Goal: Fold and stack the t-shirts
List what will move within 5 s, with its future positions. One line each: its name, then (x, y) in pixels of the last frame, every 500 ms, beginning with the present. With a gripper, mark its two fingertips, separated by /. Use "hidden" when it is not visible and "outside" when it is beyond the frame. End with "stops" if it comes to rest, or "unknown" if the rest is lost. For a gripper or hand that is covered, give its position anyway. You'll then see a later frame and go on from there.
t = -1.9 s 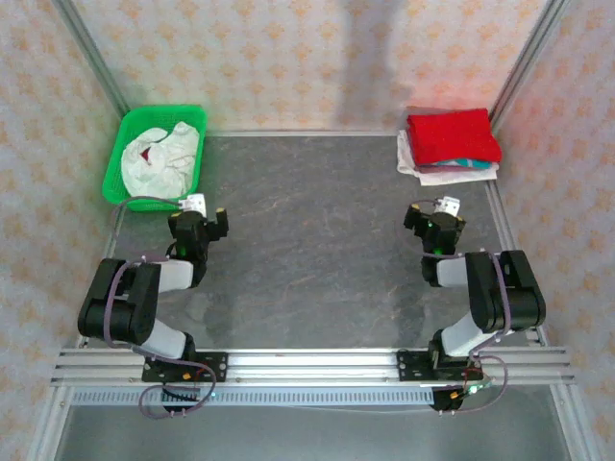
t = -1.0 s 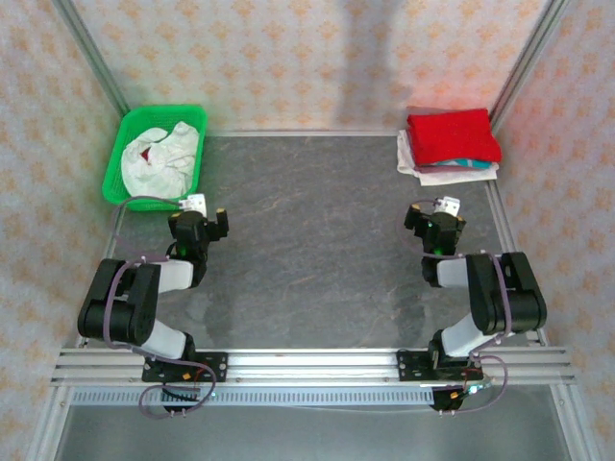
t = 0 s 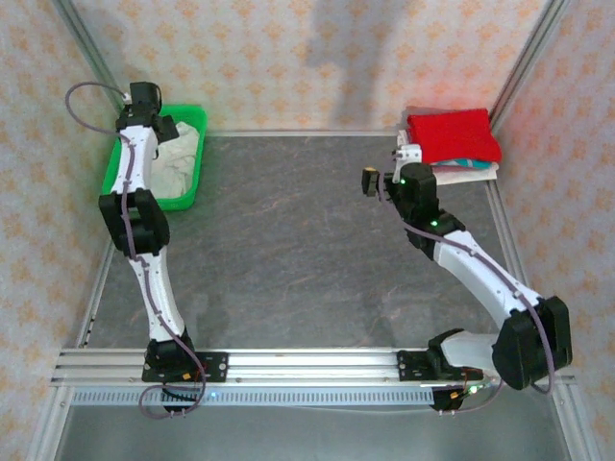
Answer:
white t-shirt with red print: (160, 162) (163, 162) (170, 119) (181, 48) (301, 173) (315, 206) (315, 206) (306, 212) (297, 217) (295, 220) (292, 219)
robot's left gripper: (131, 137)/(164, 129) (153, 167)/(171, 160) (150, 131)/(151, 131) (149, 3)/(149, 3) (267, 112)/(286, 110) (250, 184)/(272, 184) (285, 210)/(304, 217) (286, 202)/(286, 203) (268, 179)/(277, 181) (266, 195)/(285, 200) (274, 220)/(278, 222)
robot's right gripper: (370, 172)/(407, 165) (385, 184)/(423, 179) (384, 183)/(423, 179) (384, 177)/(423, 173) (385, 176)/(424, 175) (360, 198)/(392, 192) (373, 199)/(403, 203) (393, 218)/(420, 228) (381, 223)/(395, 228) (359, 228)/(375, 233) (369, 229)/(370, 229)

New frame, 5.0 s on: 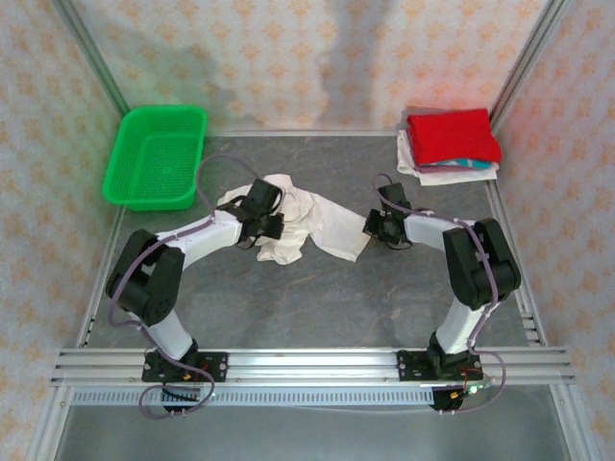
white t-shirt with red print: (292, 219) (293, 218) (298, 223) (298, 223) (297, 220) (300, 213) (299, 194) (302, 203) (305, 212) (295, 226) (294, 225)
robot's left gripper: (274, 220)/(278, 221) (258, 193)/(263, 194) (258, 199)/(270, 202) (271, 230)/(274, 231) (250, 204)/(250, 204) (228, 184)/(228, 184) (188, 150)/(188, 150) (185, 107)/(185, 107) (211, 131)/(211, 131) (205, 164)/(205, 164) (203, 175)/(203, 175)
robot's right gripper: (369, 229)/(370, 229) (377, 204)/(377, 204) (399, 208)/(399, 208) (398, 214)/(398, 214) (401, 214)/(401, 214) (412, 194)/(412, 194) (446, 167)/(446, 167) (492, 117)/(492, 117) (385, 43)/(400, 45) (364, 153)/(393, 156) (376, 230)/(379, 231)

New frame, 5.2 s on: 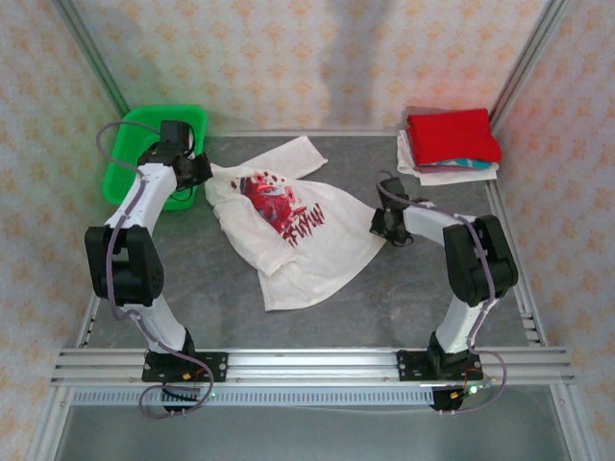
white t-shirt with red print: (293, 225) (306, 217) (313, 212) (313, 212) (313, 212) (310, 213) (303, 214) (297, 215) (294, 216) (291, 217) (285, 218)
robot's left gripper: (202, 173)/(202, 173) (204, 177)/(204, 177) (194, 196)/(208, 191) (274, 208)/(295, 214) (314, 238)/(327, 243) (310, 229)/(310, 229) (238, 222)/(238, 222) (156, 263)/(156, 263) (151, 257)/(151, 257) (161, 255)/(161, 255) (157, 244)/(157, 244)
robot's right gripper: (381, 231)/(383, 231) (403, 195)/(403, 195) (396, 162)/(406, 167) (380, 235)/(395, 240) (380, 248)/(395, 254) (379, 248)/(394, 254) (379, 248)/(394, 254) (378, 247)/(394, 254) (338, 260)/(357, 254) (325, 311)/(339, 297) (339, 283)/(339, 283)

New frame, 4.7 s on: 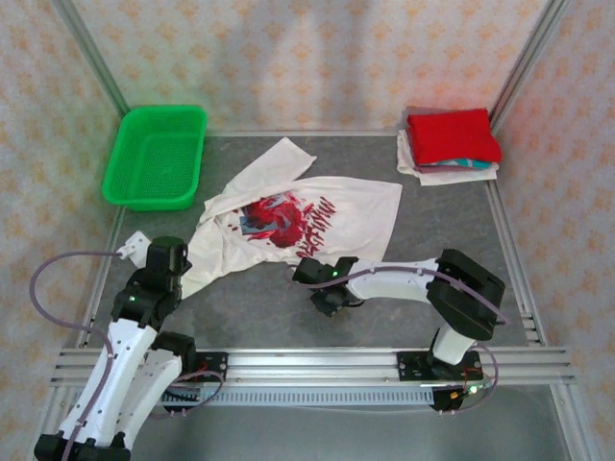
white t-shirt with red print: (290, 218) (282, 217) (278, 218) (279, 229) (281, 242) (281, 242) (281, 242) (280, 241) (278, 235) stops
robot's left gripper: (163, 255)/(163, 255) (137, 224)/(137, 224) (142, 226)/(142, 226) (136, 241)/(144, 236) (168, 181)/(178, 177) (273, 138)/(273, 138) (284, 164)/(284, 164) (279, 160)/(279, 160) (252, 141)/(252, 141) (259, 116)/(260, 116) (226, 132)/(228, 131)
robot's right gripper: (328, 304)/(333, 299) (347, 256)/(347, 256) (372, 255)/(372, 255) (367, 261)/(378, 254) (373, 209)/(391, 205) (373, 190)/(386, 192) (380, 187)/(392, 190) (387, 189)/(400, 192) (379, 198)/(392, 201) (367, 189)/(379, 191) (371, 187)/(381, 189)

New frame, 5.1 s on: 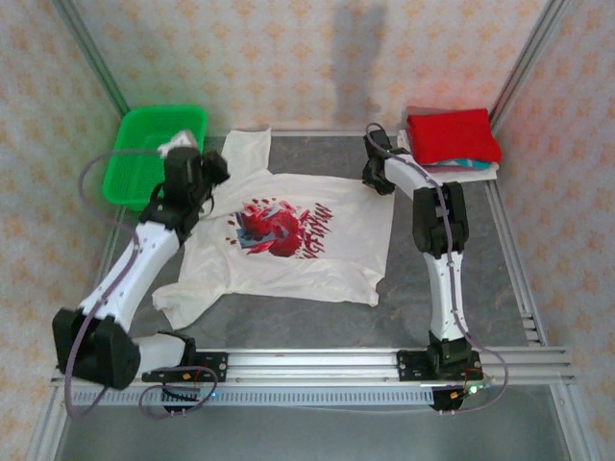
white t-shirt with red print: (279, 231) (294, 219) (297, 217) (297, 217) (297, 216) (298, 215) (298, 216) (298, 217) (298, 215) (298, 227) (299, 229)
robot's left gripper: (215, 157)/(218, 155) (192, 230)/(204, 224) (193, 290)/(210, 279) (203, 291)/(203, 291) (206, 274)/(206, 274) (202, 268)/(202, 268) (201, 275)/(201, 275) (201, 276)/(201, 276) (189, 277)/(189, 277) (183, 290)/(183, 290) (186, 295)/(186, 295)
robot's right gripper: (370, 182)/(379, 185) (372, 152)/(381, 156) (359, 138)/(376, 144) (368, 184)/(386, 190) (402, 248)/(423, 258) (397, 271)/(409, 279) (399, 261)/(409, 268) (398, 263)/(406, 269) (408, 264)/(408, 264) (407, 292)/(411, 295) (407, 274)/(416, 281)

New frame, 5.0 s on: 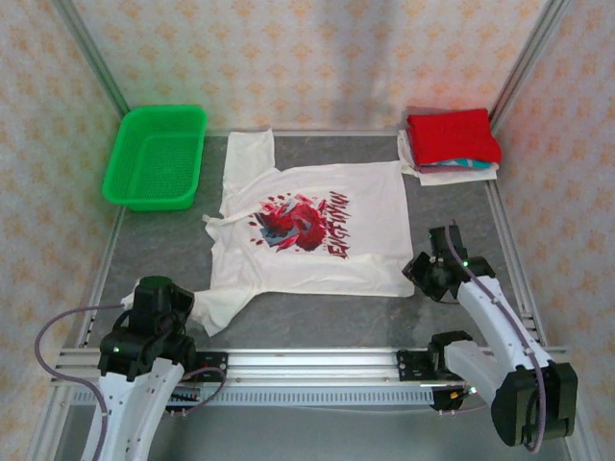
white t-shirt with red print: (299, 229) (299, 229) (299, 229) (299, 229) (299, 229) (299, 229) (297, 227) (295, 225) (294, 222) (294, 219) (295, 216)
robot's left gripper: (187, 295)/(187, 295) (189, 294)/(189, 294) (190, 294)/(190, 294) (190, 293)/(190, 293) (191, 293)/(191, 293) (191, 293)/(191, 293) (177, 295)/(177, 295) (165, 295)/(165, 295) (179, 267)/(179, 267) (192, 236)/(192, 236) (174, 230)/(174, 230)
robot's right gripper: (407, 274)/(416, 280) (402, 273)/(414, 280) (403, 277)/(406, 278) (413, 288)/(413, 288) (405, 284)/(416, 291) (404, 289)/(410, 293) (410, 280)/(410, 280) (410, 283)/(410, 283) (410, 264)/(410, 264) (410, 249)/(410, 249) (411, 248)/(411, 248)

